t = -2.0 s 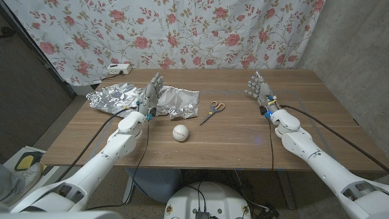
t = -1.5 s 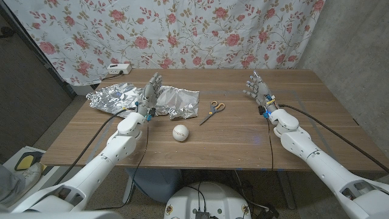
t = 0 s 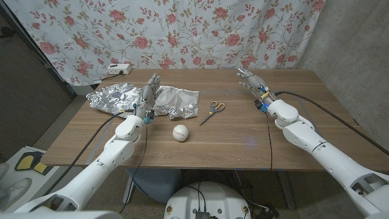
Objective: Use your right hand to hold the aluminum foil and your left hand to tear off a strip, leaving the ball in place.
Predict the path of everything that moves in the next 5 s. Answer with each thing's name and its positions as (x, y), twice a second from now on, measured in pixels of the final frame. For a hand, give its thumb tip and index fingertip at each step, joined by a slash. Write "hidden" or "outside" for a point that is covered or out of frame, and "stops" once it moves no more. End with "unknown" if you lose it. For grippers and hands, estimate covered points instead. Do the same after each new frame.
left hand: (153, 79)/(155, 74) (157, 79)/(159, 74) (157, 80)/(160, 74) (158, 81)/(161, 75) (159, 82)/(162, 76) (160, 82)/(163, 75) (160, 82)/(164, 76) (161, 83)/(165, 77) (162, 84)/(165, 79) stops
right hand: (238, 83)/(238, 69) (235, 81)/(230, 68) (223, 77)/(227, 71) (221, 79)/(224, 72) (218, 82)/(222, 72) (216, 85)/(219, 74) (214, 92)/(215, 77) (213, 97)/(211, 81) (213, 101)/(208, 84) (213, 106)/(207, 89) (213, 109)/(203, 91)

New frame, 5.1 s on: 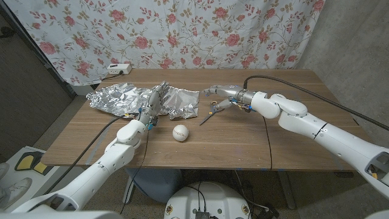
right hand: (213, 109)/(203, 91) (213, 110)/(201, 94) (214, 111)/(200, 96) (215, 112)/(200, 98) (216, 114)/(200, 100) (217, 115)/(200, 102) (218, 116)/(200, 104) (218, 117)/(201, 105) (216, 116)/(201, 106) stops

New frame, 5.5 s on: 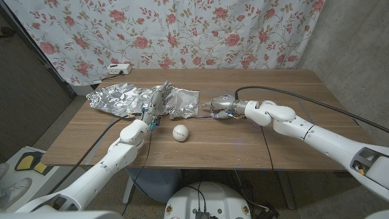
blue and yellow scissors: (215, 115) (217, 114) (220, 110) (222, 105) (224, 99) (227, 94) (227, 93) (226, 91) (224, 89) (221, 87) (220, 83)
right hand: (214, 117)/(201, 105) (214, 116)/(202, 104) (217, 113)/(205, 99) (219, 107)/(208, 92) (222, 101)/(210, 86) (224, 96)/(214, 78) (224, 94)/(216, 75) (223, 91)/(218, 70) (221, 88)/(218, 66) (218, 86)/(216, 62) (216, 82)/(216, 57)

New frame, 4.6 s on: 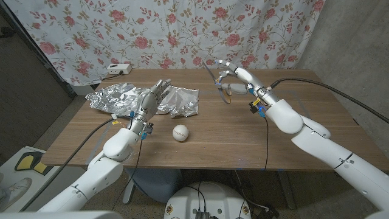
blue and yellow scissors: (221, 86) (220, 82) (220, 76) (221, 72) (219, 71) (216, 73) (213, 74) (211, 75) (209, 77) (206, 78) (204, 78)
left hand: (160, 86)/(161, 80) (161, 85)/(163, 79) (163, 85)/(166, 78) (164, 85)/(168, 78) (167, 86)/(171, 79) (170, 87)/(176, 80) (174, 88)/(181, 80) (179, 91)/(187, 80) (182, 92)/(189, 80) (184, 92)/(191, 80) (186, 92)/(193, 80)
right hand: (218, 85)/(216, 61) (216, 81)/(216, 56) (217, 75)/(220, 50) (219, 71)/(224, 47) (217, 70)/(224, 45) (215, 71)/(221, 47) (211, 73)/(217, 50) (210, 74)/(215, 52) (207, 76)/(212, 54) (205, 76)/(209, 54) (202, 77)/(207, 54)

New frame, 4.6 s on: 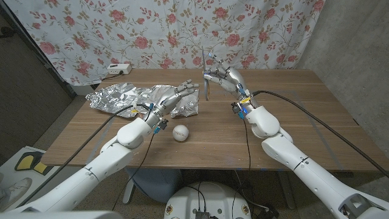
blue and yellow scissors: (205, 78) (204, 78) (202, 79) (200, 79) (197, 80) (196, 81) (197, 82) (197, 81) stops
left hand: (184, 92)/(191, 80) (186, 92)/(193, 80) (188, 92)/(195, 81) (196, 93)/(196, 82) (198, 94)/(196, 83) (198, 95)/(195, 84) (197, 96)/(196, 85) (197, 96)/(196, 84) stops
right hand: (204, 76)/(208, 54) (202, 77)/(207, 54) (200, 77)/(205, 55) (198, 77)/(202, 56) (196, 79)/(199, 57) (194, 80)/(197, 58) (195, 80)/(199, 59) (196, 80)/(200, 59) (195, 80)/(200, 60) (196, 81)/(202, 61) (199, 80)/(205, 61)

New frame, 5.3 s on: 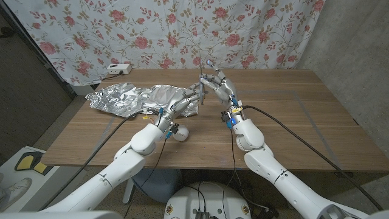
blue and yellow scissors: (201, 82) (202, 82) (203, 83) (203, 83) (204, 84) (204, 85) (205, 85) (206, 85) (208, 85) (212, 85) (213, 85)
left hand: (200, 96)/(200, 84) (202, 95)/(201, 84) (204, 95)/(202, 85) (206, 95)/(203, 86) (207, 96)/(204, 87) (208, 96)/(205, 87) (209, 97)/(205, 88) (210, 97)/(205, 88) stops
right hand: (201, 80)/(207, 61) (201, 81)/(208, 62) (201, 81)/(208, 62) (202, 81)/(210, 62) (202, 82)/(211, 64) (203, 82)/(212, 65) (204, 83)/(213, 66) (204, 83)/(214, 66) (206, 83)/(216, 66) (211, 82)/(221, 66) (214, 83)/(222, 68)

